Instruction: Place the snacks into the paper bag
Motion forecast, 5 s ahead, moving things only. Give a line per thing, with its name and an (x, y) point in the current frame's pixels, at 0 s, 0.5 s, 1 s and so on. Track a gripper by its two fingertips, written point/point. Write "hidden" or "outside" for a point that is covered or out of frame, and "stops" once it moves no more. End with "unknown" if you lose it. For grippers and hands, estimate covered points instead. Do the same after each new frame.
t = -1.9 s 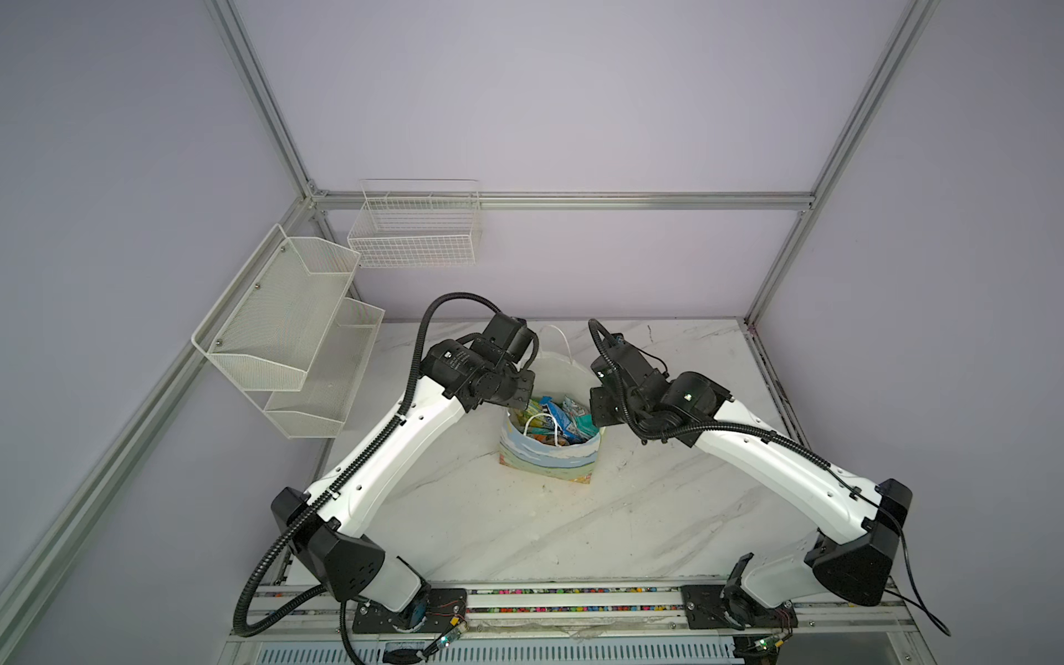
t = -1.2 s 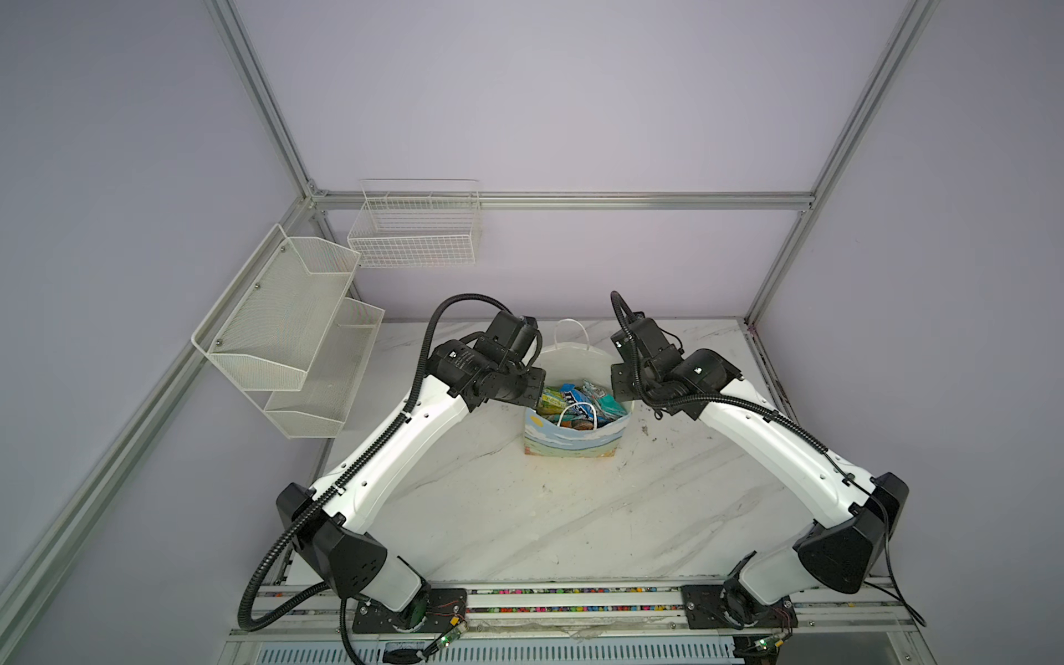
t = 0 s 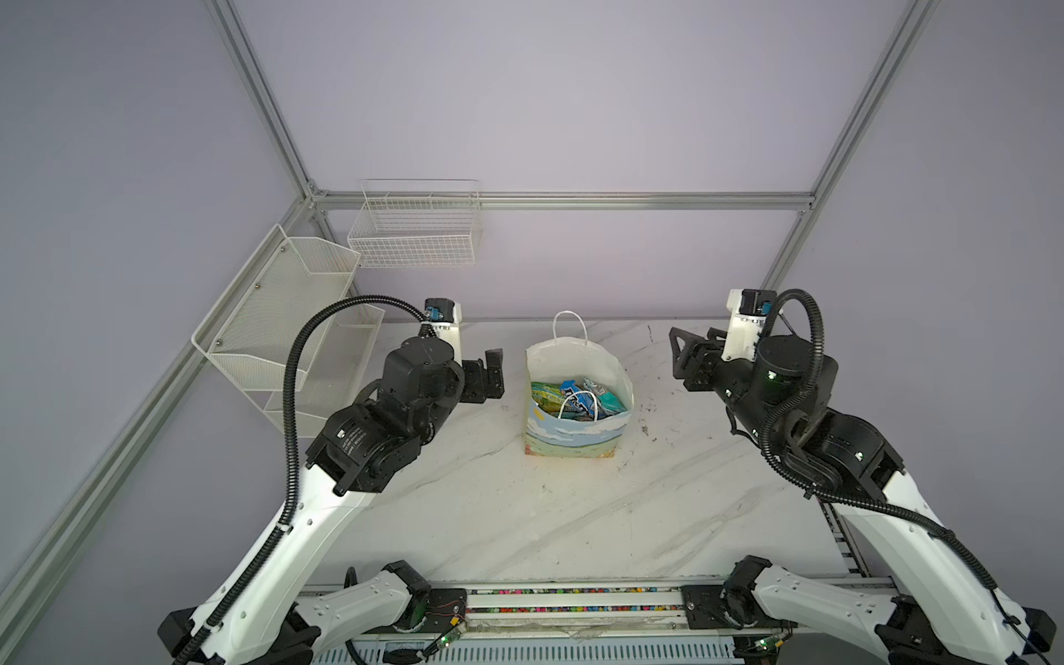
robot's left gripper: (445, 349)/(500, 352) (405, 375)/(463, 375) (403, 400)/(458, 399) (402, 420)/(452, 417) (399, 435)/(445, 429) (396, 447)/(442, 437) (386, 451)/(432, 437) (382, 450)/(429, 433) (384, 444)/(430, 428) (384, 438)/(430, 422) (384, 433)/(430, 417)
robot's right gripper: (671, 331)/(707, 332) (680, 370)/(730, 369) (683, 398)/(733, 399) (681, 417)/(731, 419) (676, 431)/(725, 433) (686, 428)/(735, 434) (695, 427)/(744, 435) (705, 417)/(753, 428) (705, 410)/(750, 421) (703, 407)/(747, 418) (692, 419)/(735, 428)

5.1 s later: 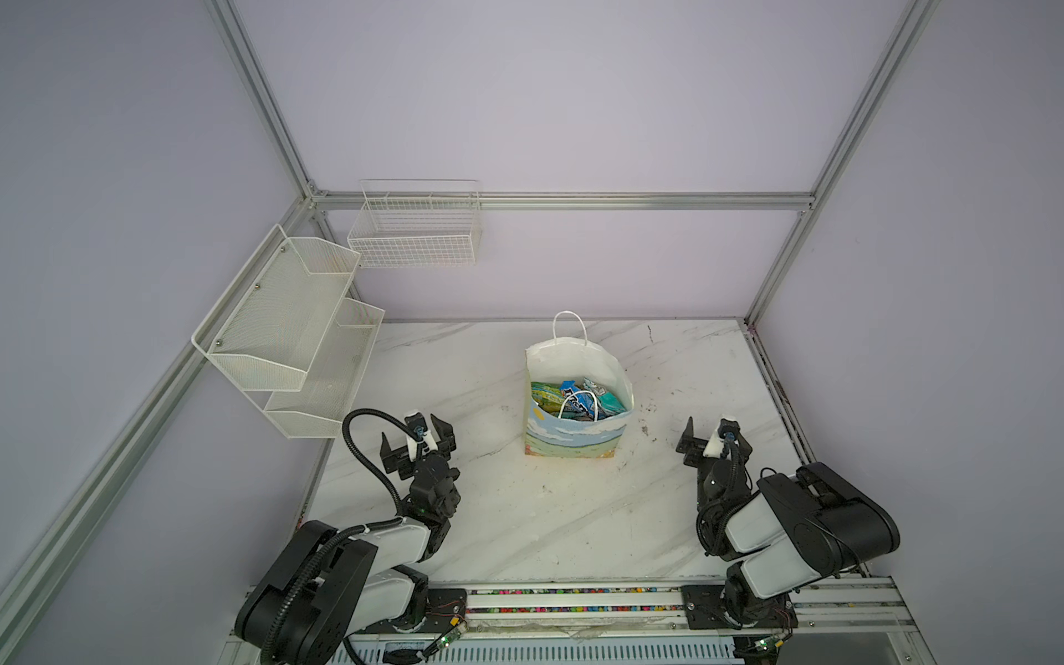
robot's left gripper: (385, 432)/(430, 416) (385, 428)/(429, 412) (381, 428)/(426, 411) (376, 429)/(420, 410) (388, 427)/(432, 414) (410, 422)/(454, 420) (409, 419)/(452, 419) (400, 415)/(442, 411) stops
robot's right gripper: (691, 419)/(734, 428) (693, 413)/(735, 422) (688, 411)/(730, 419) (686, 411)/(726, 419) (680, 412)/(719, 417) (670, 409)/(711, 411) (675, 382)/(716, 388) stops

